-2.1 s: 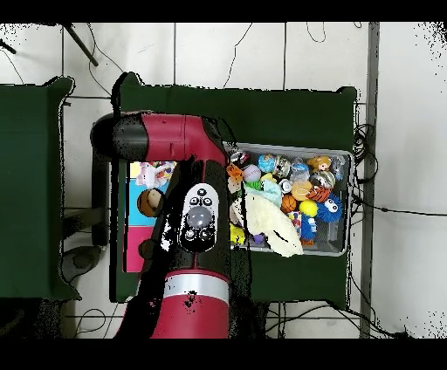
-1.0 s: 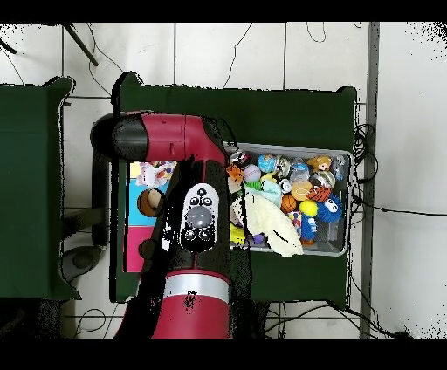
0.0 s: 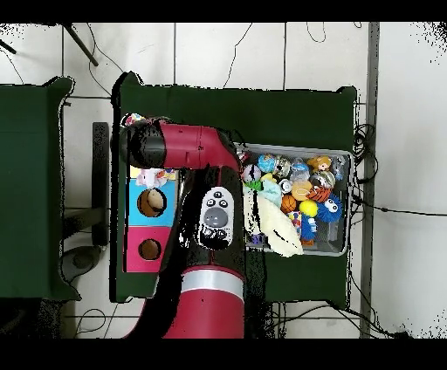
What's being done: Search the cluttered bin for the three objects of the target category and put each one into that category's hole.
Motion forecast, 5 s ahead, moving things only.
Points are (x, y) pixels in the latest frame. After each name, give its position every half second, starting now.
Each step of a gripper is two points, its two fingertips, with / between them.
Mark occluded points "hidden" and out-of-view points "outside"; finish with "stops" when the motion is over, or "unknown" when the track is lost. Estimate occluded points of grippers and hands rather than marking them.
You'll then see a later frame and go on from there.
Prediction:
gripper: (177, 127)/(177, 127) (180, 131)/(180, 131) (177, 129)/(177, 129) (172, 126)/(172, 126) (173, 127)/(173, 127) (164, 122)/(164, 122) (159, 111)/(159, 111) (159, 110)/(159, 110) (155, 116)/(155, 116) (153, 120)/(153, 120) (154, 121)/(154, 121)

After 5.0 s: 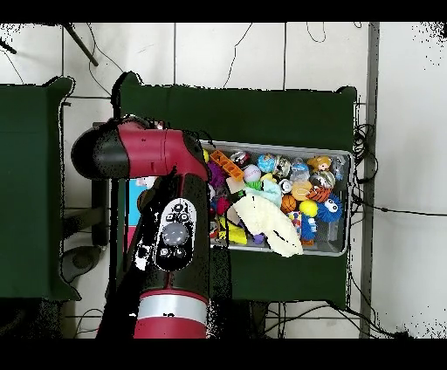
gripper: (154, 121)/(154, 121) (155, 122)/(155, 122) (158, 132)/(158, 132) (168, 147)/(168, 147) (176, 156)/(176, 156) (175, 157)/(175, 157) (171, 158)/(171, 158) (166, 160)/(166, 160) stops

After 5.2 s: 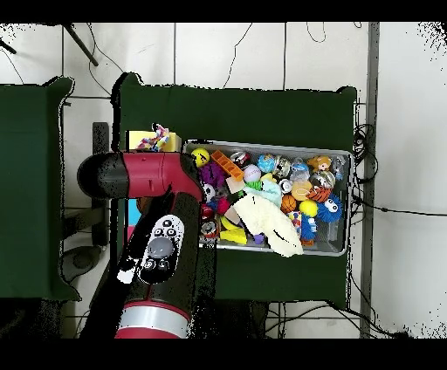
gripper: (164, 157)/(164, 157) (164, 156)/(164, 156) (164, 156)/(164, 156) (164, 156)/(164, 156) (163, 156)/(163, 156) (155, 157)/(155, 157) (153, 155)/(153, 155) (162, 149)/(162, 149) stops

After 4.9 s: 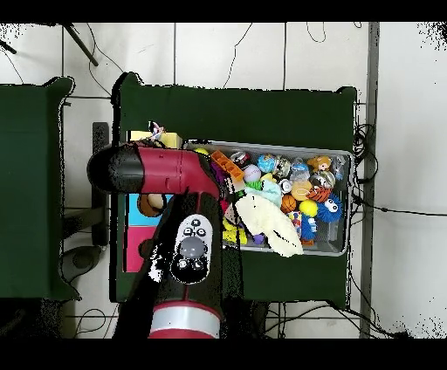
gripper: (161, 148)/(161, 148) (165, 128)/(165, 128) (163, 126)/(163, 126) (160, 129)/(160, 129) (160, 124)/(160, 124) (153, 116)/(153, 116) (153, 110)/(153, 110) (167, 110)/(167, 110) (169, 114)/(169, 114) (165, 108)/(165, 108) (167, 106)/(167, 106)

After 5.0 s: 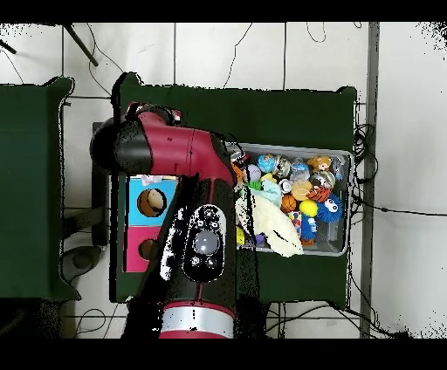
gripper: (166, 106)/(166, 106) (161, 112)/(161, 112) (154, 122)/(154, 122) (164, 134)/(164, 134) (167, 140)/(167, 140) (165, 144)/(165, 144) (161, 153)/(161, 153) stops

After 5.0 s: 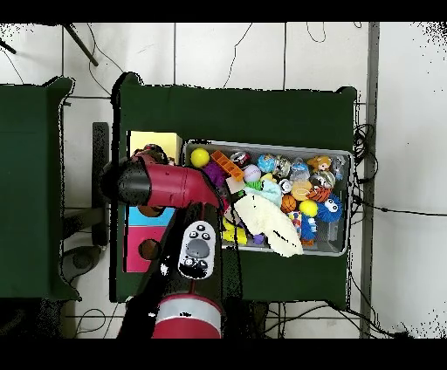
gripper: (161, 155)/(161, 155) (152, 148)/(152, 148) (155, 150)/(155, 150) (161, 161)/(161, 161) (163, 172)/(163, 172) (165, 182)/(165, 182) (164, 182)/(164, 182) (162, 180)/(162, 180) (155, 164)/(155, 164) (148, 136)/(148, 136) (145, 128)/(145, 128)

